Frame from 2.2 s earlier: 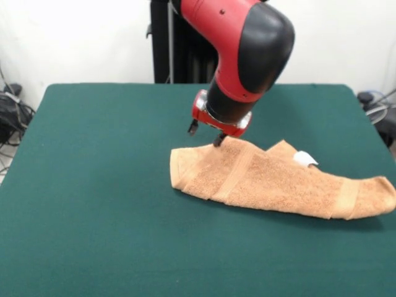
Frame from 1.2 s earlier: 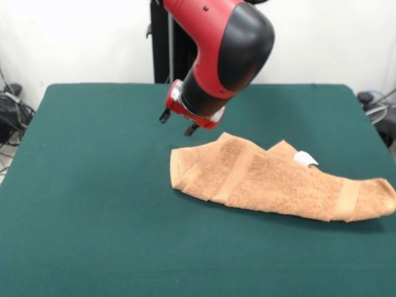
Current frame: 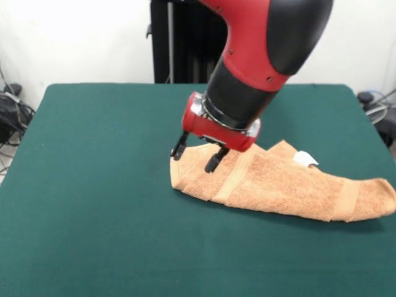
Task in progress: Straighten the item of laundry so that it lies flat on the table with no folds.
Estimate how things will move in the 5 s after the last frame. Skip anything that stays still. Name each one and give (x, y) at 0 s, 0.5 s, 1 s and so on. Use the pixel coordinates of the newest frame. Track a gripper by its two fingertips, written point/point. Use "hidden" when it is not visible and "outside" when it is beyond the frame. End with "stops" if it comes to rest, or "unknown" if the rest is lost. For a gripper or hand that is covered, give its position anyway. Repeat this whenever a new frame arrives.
gripper: (205, 171)/(180, 162) (222, 186)/(195, 178) (234, 190)/(206, 184) (223, 190)/(195, 186) (211, 192)/(182, 187) (229, 188)/(201, 183) (254, 179)/(225, 174) (255, 175)/(227, 170) (260, 168)/(233, 164) (271, 150)/(244, 148) (272, 141)/(246, 139)

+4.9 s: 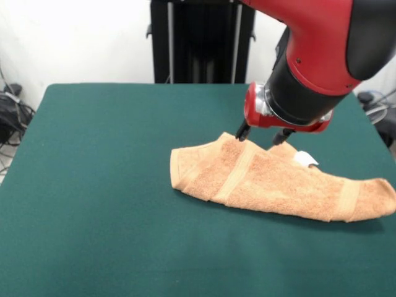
gripper: (273, 143)/(247, 141) (266, 132)/(240, 129) (257, 127)/(232, 124) (244, 141)/(221, 138) (244, 151)/(221, 148) (252, 151)/(229, 149) (221, 117)/(198, 112) (206, 86)/(182, 82) (226, 92)/(203, 89) (238, 120)/(216, 117) (243, 133)/(223, 130)

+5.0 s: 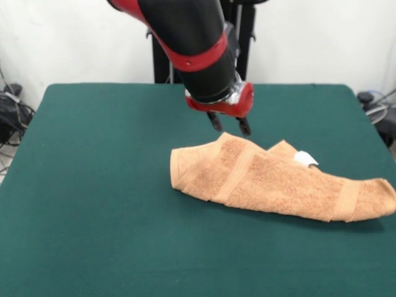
gripper: (243, 133)/(223, 130) (241, 149)/(222, 146) (238, 163)/(219, 159) (240, 162)/(220, 159) (240, 161)/(220, 158) (238, 159)/(218, 156) (237, 149)/(216, 146) (230, 146)/(209, 143) stops

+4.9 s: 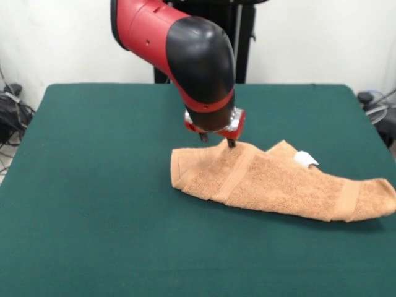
orange towel: (273, 183) (273, 183) (273, 183) (273, 183) (273, 183) (273, 184) (273, 184) (273, 185) (277, 188) (278, 195) (280, 199)
gripper: (229, 146)/(209, 143) (240, 140)/(220, 137) (255, 130)/(234, 129) (257, 127)/(237, 125) (248, 134)/(229, 132) (241, 147)/(223, 144) (242, 146)/(223, 144) (244, 145)/(226, 142) (253, 142)/(235, 141) (251, 155)/(232, 154) (253, 166)/(234, 166)

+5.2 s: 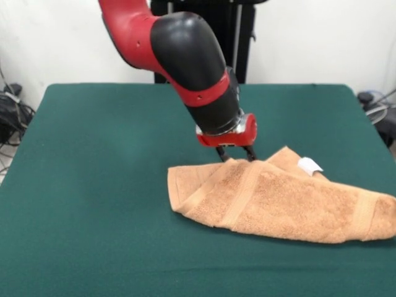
orange towel: (280, 201) (285, 205) (287, 206) (286, 205) (286, 205) (290, 207) (294, 207) stops
gripper: (254, 165)/(234, 166) (260, 166)/(240, 167) (264, 159)/(243, 161) (262, 153)/(241, 156) (262, 153)/(241, 156) (271, 154)/(250, 157) (281, 148)/(260, 152) (283, 142)/(261, 146) stops

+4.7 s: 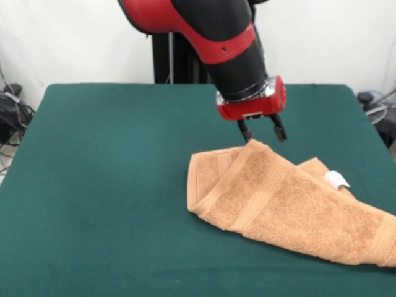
gripper: (282, 140)/(259, 144) (282, 141)/(260, 145) (281, 142)/(258, 146) (288, 142)/(265, 147) (287, 157)/(263, 162) (293, 161)/(269, 165) (293, 161)/(269, 166) (294, 161)/(270, 166) (299, 161)/(275, 166) (298, 162)/(273, 167) (299, 168)/(274, 174)

